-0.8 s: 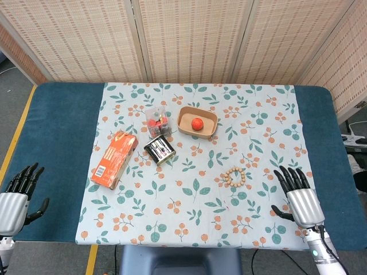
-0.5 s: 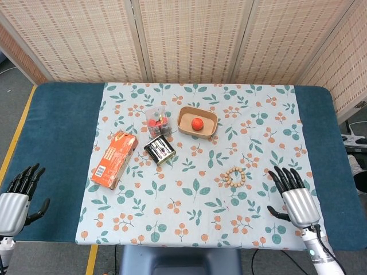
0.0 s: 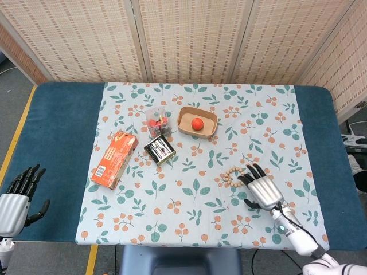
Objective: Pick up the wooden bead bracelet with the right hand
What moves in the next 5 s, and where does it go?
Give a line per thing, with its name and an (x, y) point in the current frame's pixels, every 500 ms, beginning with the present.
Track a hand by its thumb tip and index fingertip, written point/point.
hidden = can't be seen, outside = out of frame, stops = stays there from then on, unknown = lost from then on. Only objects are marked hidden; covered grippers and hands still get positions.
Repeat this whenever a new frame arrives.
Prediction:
wooden bead bracelet: (235, 177) (234, 179) (233, 181) (230, 182) (222, 178) (219, 172) (226, 171) (230, 174) (233, 176) stops
right robot hand: (245, 200)/(238, 178) (241, 196)/(234, 179) (235, 192)/(231, 181) (228, 187)/(226, 180) (219, 180)/(221, 176) (214, 176)/(219, 169) (223, 181)/(221, 172) (230, 185)/(225, 177) (234, 186)/(227, 179) stops

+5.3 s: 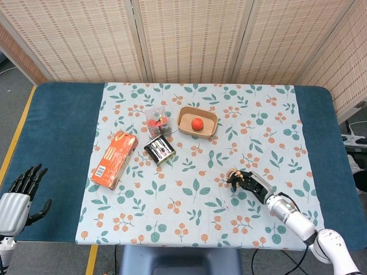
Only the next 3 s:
wooden bead bracelet: (235, 176) (233, 179) (228, 182) (229, 179) (235, 172) (236, 163) (232, 164)
right robot hand: (235, 190)/(227, 182) (233, 194)/(226, 185) (229, 197)/(221, 187) (229, 194)/(223, 185) (234, 186)/(230, 178) (237, 177)/(232, 172) (234, 175)/(229, 169)

